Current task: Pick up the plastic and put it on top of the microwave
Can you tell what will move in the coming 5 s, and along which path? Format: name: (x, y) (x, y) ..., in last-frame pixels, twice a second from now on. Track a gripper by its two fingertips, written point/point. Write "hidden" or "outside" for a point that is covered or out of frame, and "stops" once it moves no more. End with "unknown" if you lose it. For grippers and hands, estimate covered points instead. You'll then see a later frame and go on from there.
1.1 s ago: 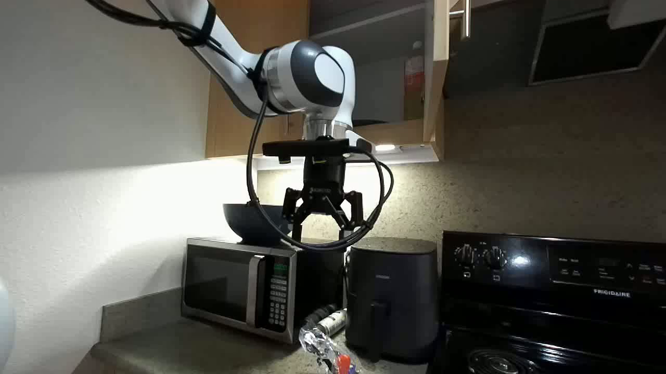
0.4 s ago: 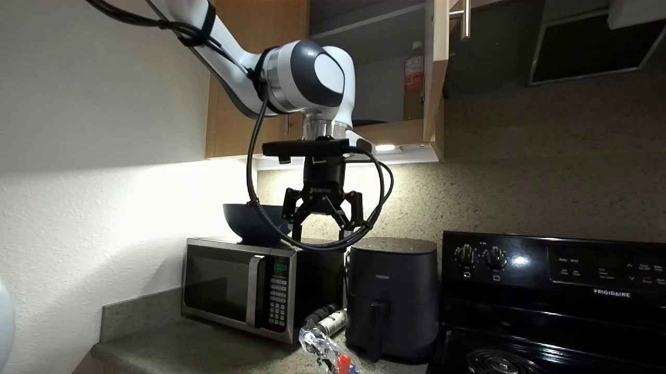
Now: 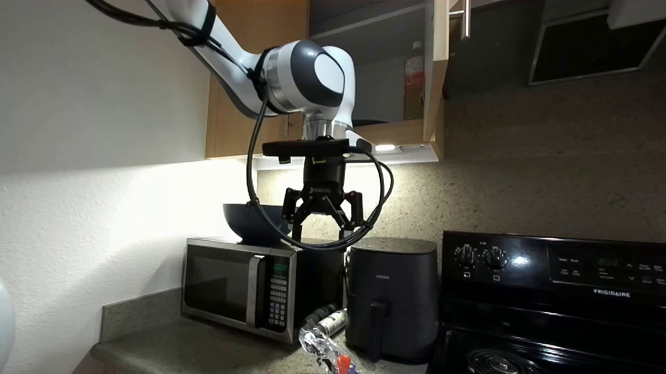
gripper: (341, 252)/(299, 246) (341, 252)/(299, 246) (341, 252)/(299, 246) (325, 264)/(289, 258) (313, 273)/(278, 268) (307, 289)/(275, 283) (298, 324)/(271, 314) (297, 329)/(268, 319) (303, 337)/(274, 334) (321, 349)/(294, 350) (323, 363)/(310, 363)

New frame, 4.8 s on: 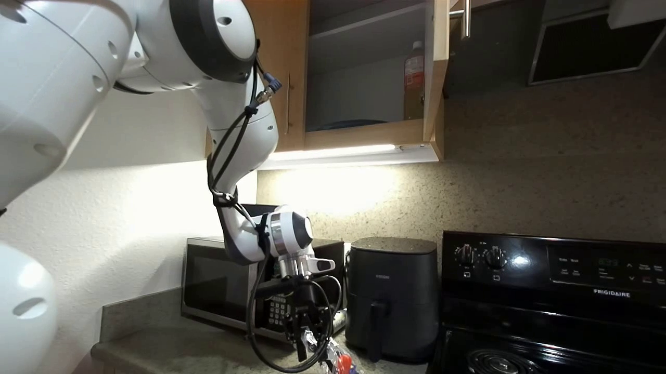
clear plastic bag with red print: (330, 354) (329, 347) (329, 333) (329, 280) (323, 265) (313, 249) (303, 233) (296, 221) (285, 231) stops
gripper: (324, 359)/(304, 360) (321, 360)/(316, 360) (322, 322)/(321, 322) (321, 265)/(320, 265) (318, 255)/(317, 255) (318, 210)/(317, 210) (305, 209)/(304, 209) (294, 213)/(293, 213) (280, 223)/(279, 223) (282, 242)/(280, 241) (294, 236)/(282, 233)

